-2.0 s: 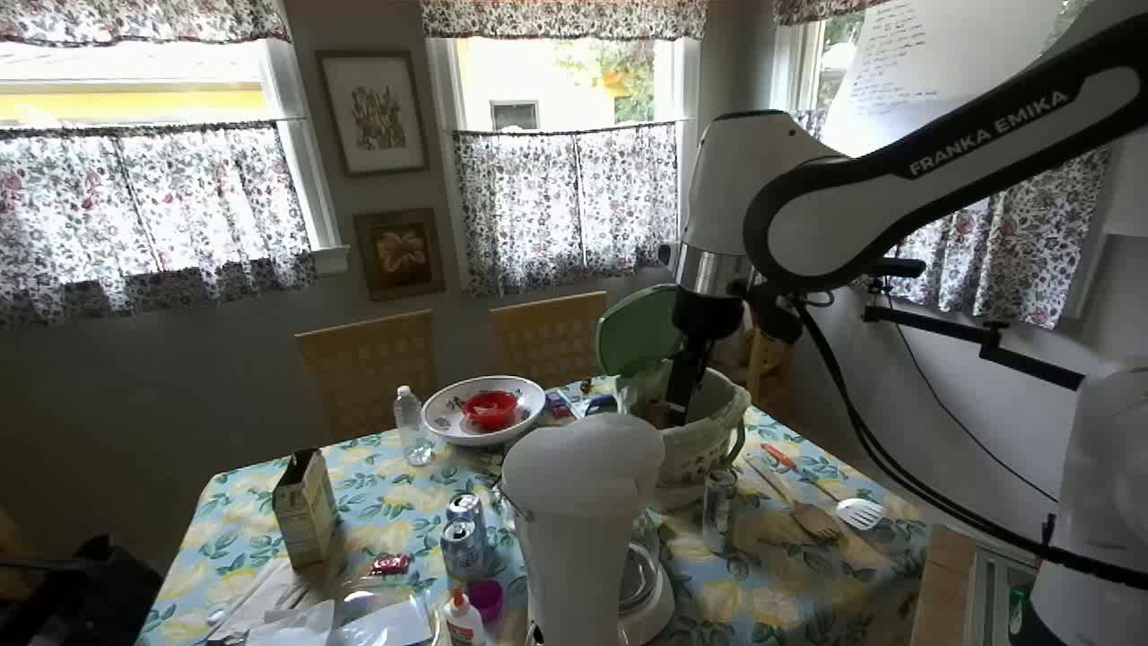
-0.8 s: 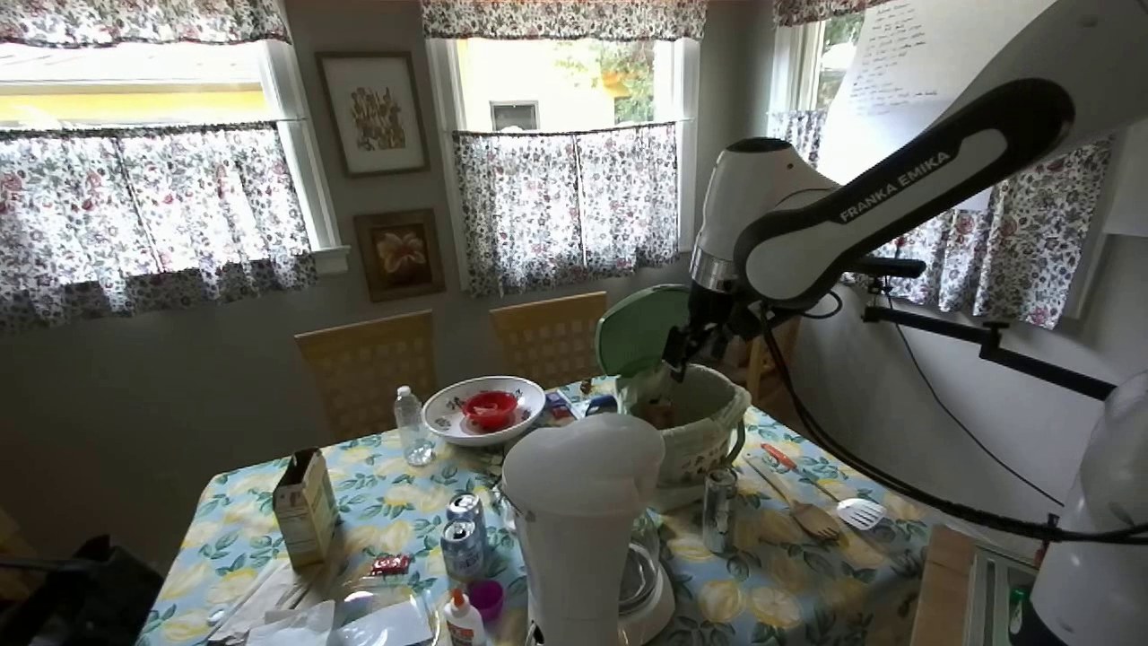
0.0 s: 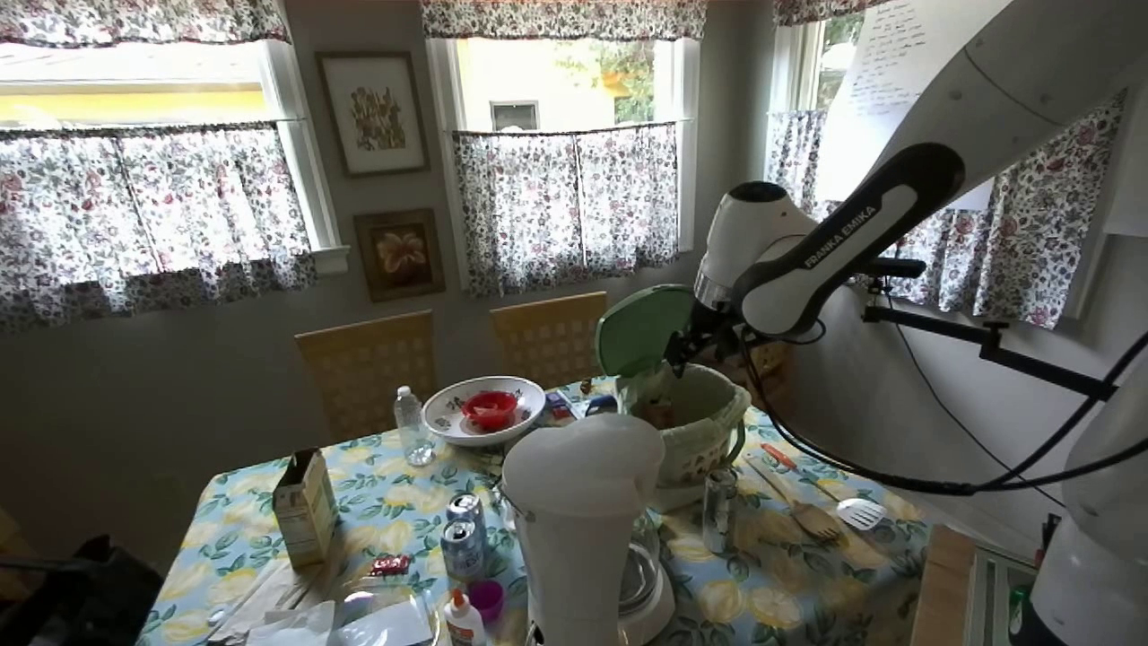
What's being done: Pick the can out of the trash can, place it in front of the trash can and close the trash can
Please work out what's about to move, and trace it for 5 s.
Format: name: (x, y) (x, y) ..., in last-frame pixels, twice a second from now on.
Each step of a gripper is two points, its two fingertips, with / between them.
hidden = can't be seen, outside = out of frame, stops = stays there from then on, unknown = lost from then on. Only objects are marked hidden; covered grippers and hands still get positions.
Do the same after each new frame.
copper-coloured drink can: (658, 425) (658, 425) (658, 425) (658, 425) (658, 425) (658, 425) (658, 425) (658, 425) (657, 425) (652, 410) (656, 392)
gripper: (717, 359)/(678, 373) (719, 362)/(681, 377) (723, 362)/(687, 378) (710, 371)/(678, 388) (695, 380)/(665, 398) (678, 389)/(650, 407) (669, 389)/(643, 409) (671, 395)/(646, 415) (664, 401)/(647, 414) (656, 385)/(638, 398) (661, 352)/(643, 366)

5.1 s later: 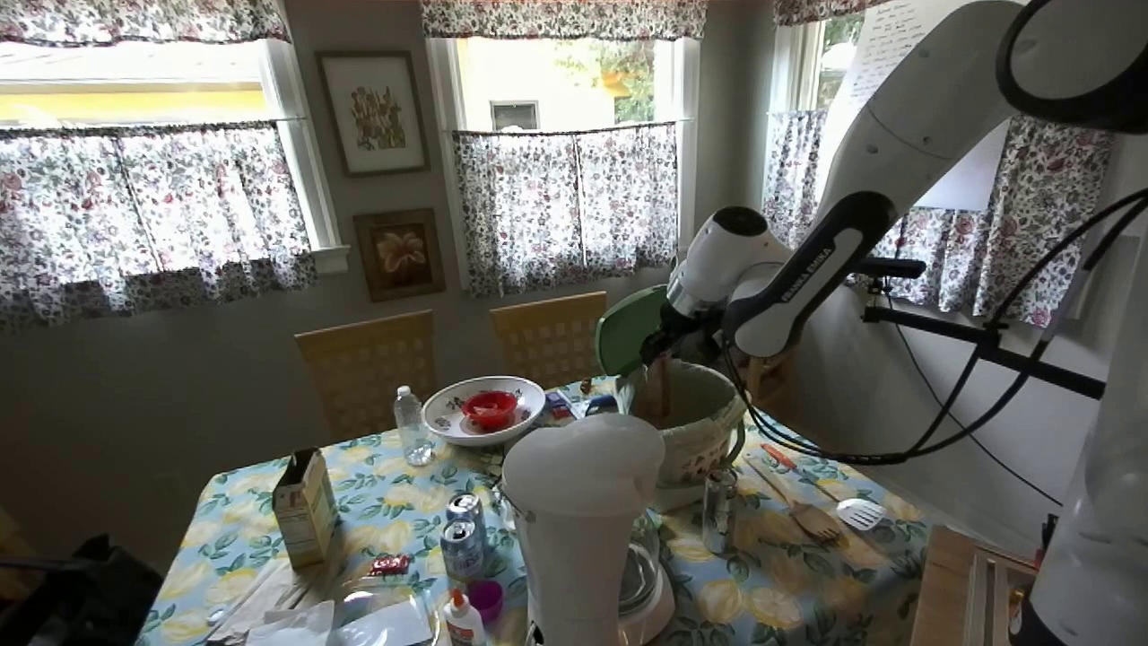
copper-coloured drink can: (657, 389) (668, 380) (684, 376) (700, 376) (710, 377) (734, 386) (744, 407) (750, 426) (744, 439) (741, 447) (746, 449)
gripper: (663, 348)/(646, 363) (674, 350)/(656, 365) (695, 326)/(677, 341) (711, 336)/(693, 350) (724, 334)/(705, 346) (748, 341)/(729, 352) (755, 362)/(737, 375) (753, 380)/(737, 395) (746, 393)/(730, 408) (742, 406)/(727, 421) (752, 405)/(740, 422)

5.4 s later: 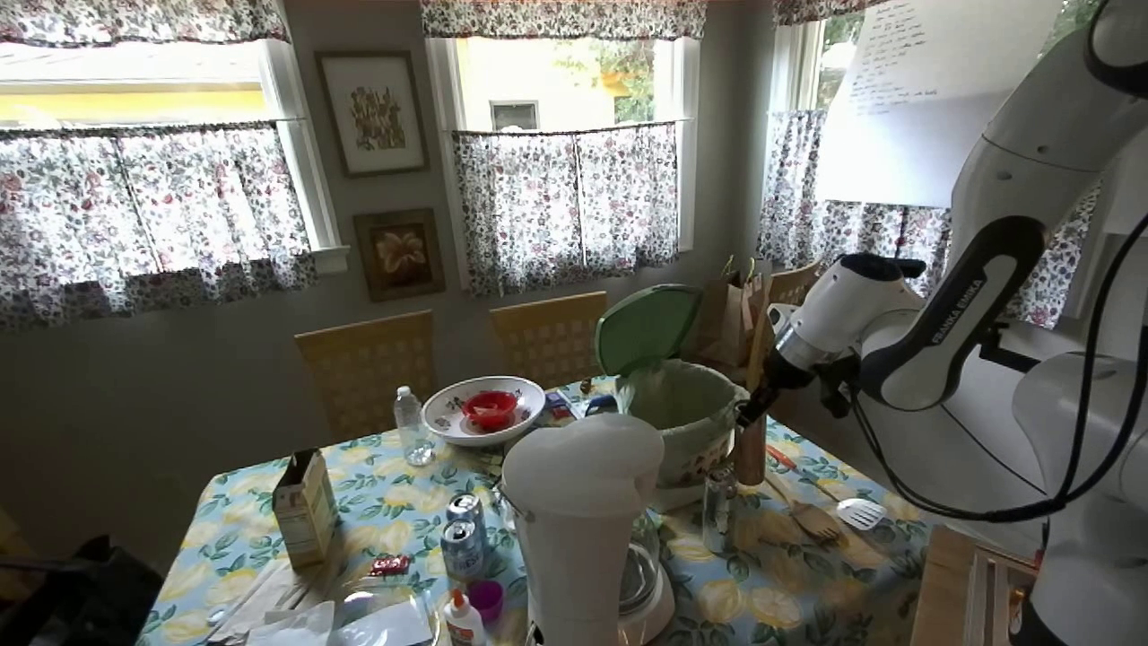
copper-coloured drink can: (750, 450) (744, 454) (744, 464) (742, 475) stops
gripper: (753, 406)/(741, 423) (750, 413)/(735, 429) (752, 418)/(736, 434) (750, 437)/(732, 453) (747, 450)/(728, 465) (750, 449)/(727, 467) (754, 446)/(725, 469) (758, 428)/(727, 450) (763, 419)/(731, 440) (767, 405)/(735, 426) (774, 392)/(743, 411)

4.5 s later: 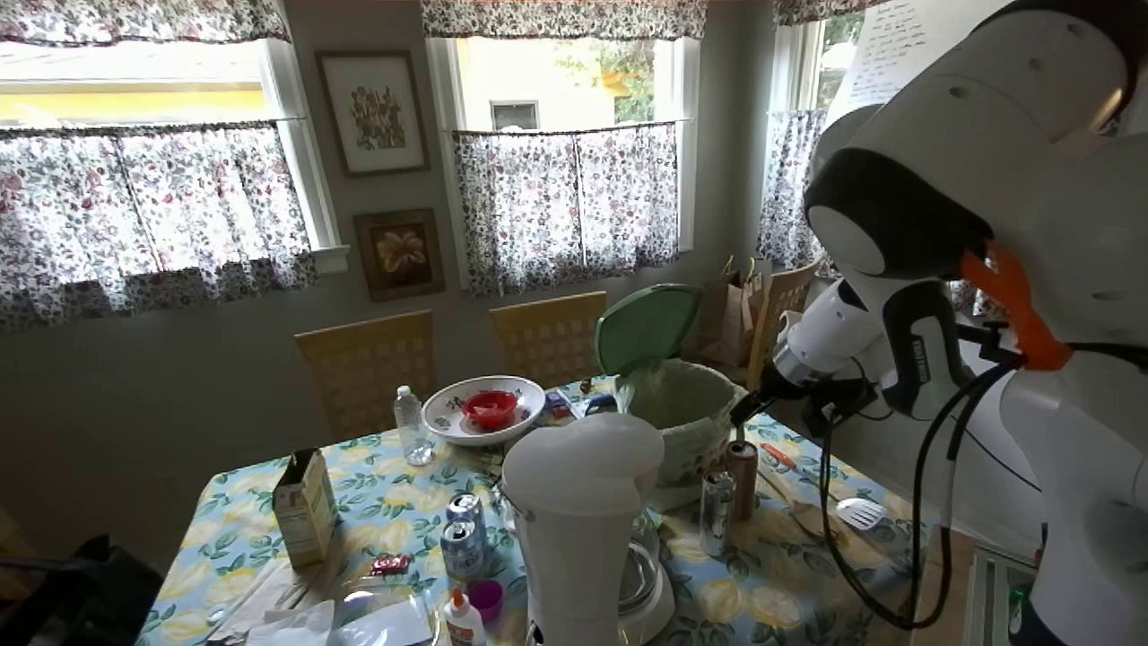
gripper: (767, 404)/(736, 424) (774, 390)/(742, 409) (753, 352)/(721, 367) (737, 326)/(700, 332) (730, 315)/(690, 312) (743, 300)/(704, 305) (725, 280)/(694, 297) (712, 277)/(692, 301) (702, 272)/(690, 299) (685, 275)/(677, 303) (670, 277)/(664, 303)

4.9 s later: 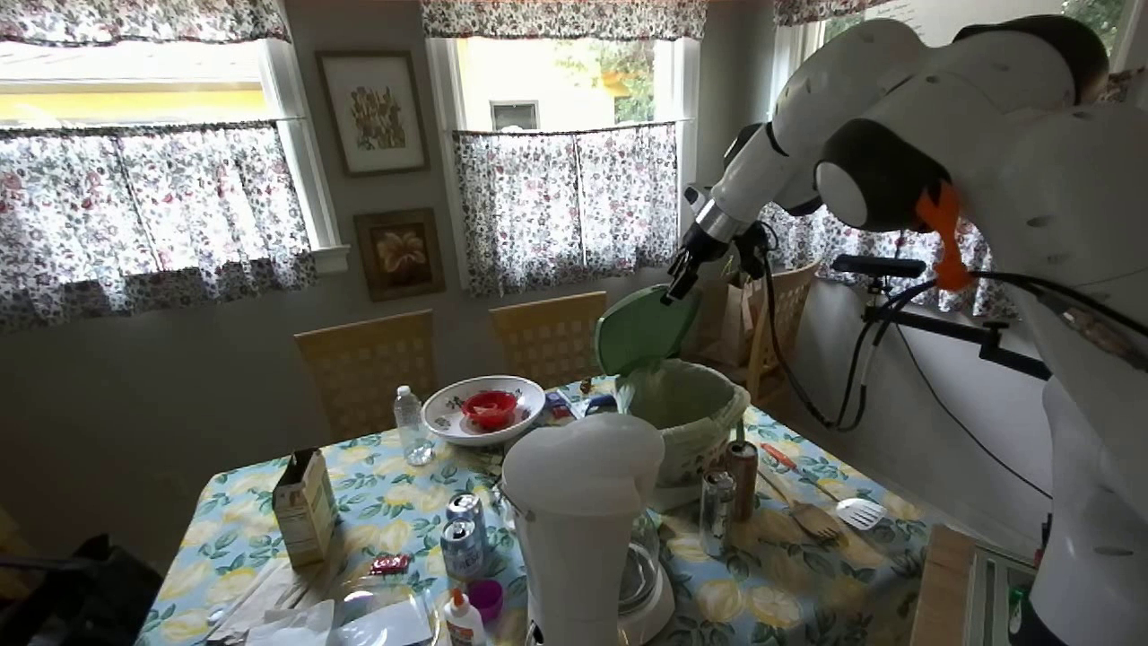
green trash can lid: (648, 330) (648, 330) (648, 330) (650, 331) (653, 333) (657, 336) (660, 340) (665, 344) (667, 352) (673, 394) (674, 404)
gripper: (673, 277)/(666, 304) (660, 281)/(653, 306) (665, 286)/(654, 308) (666, 285)/(652, 306) (665, 293)/(649, 312) (670, 302)/(655, 321) (676, 312)/(662, 331) (675, 320)/(662, 340) (675, 331)/(662, 352) (679, 350)/(666, 373) (683, 358)/(669, 382)

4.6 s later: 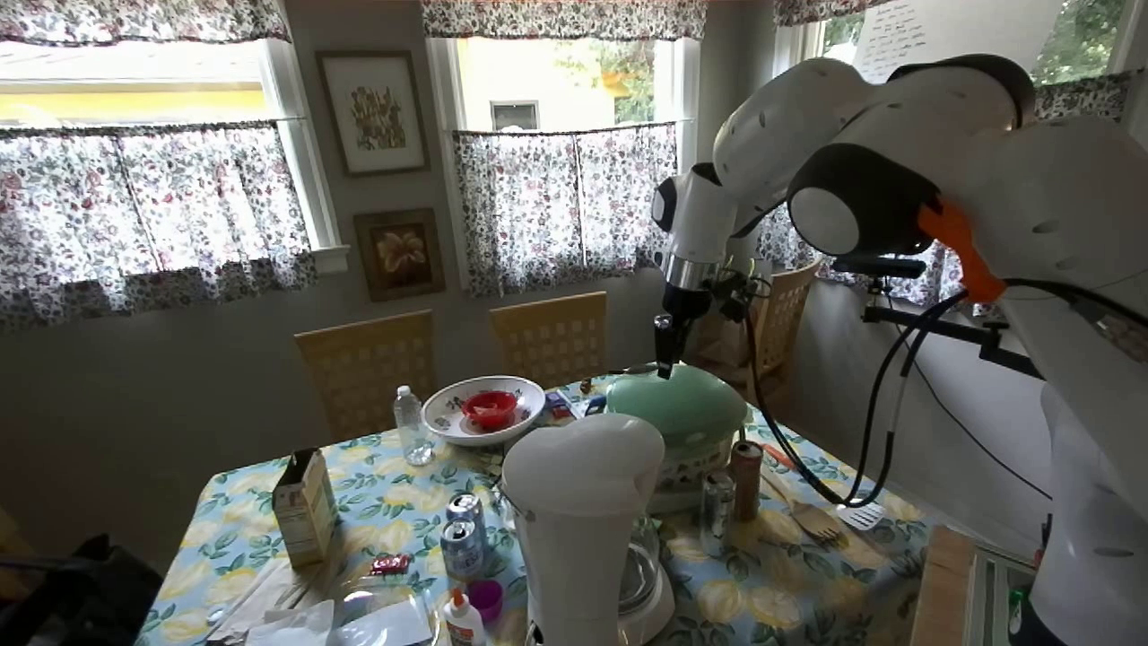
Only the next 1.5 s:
gripper: (679, 354)/(666, 377) (685, 356)/(669, 380) (690, 344)/(662, 365) (692, 328)/(658, 345)

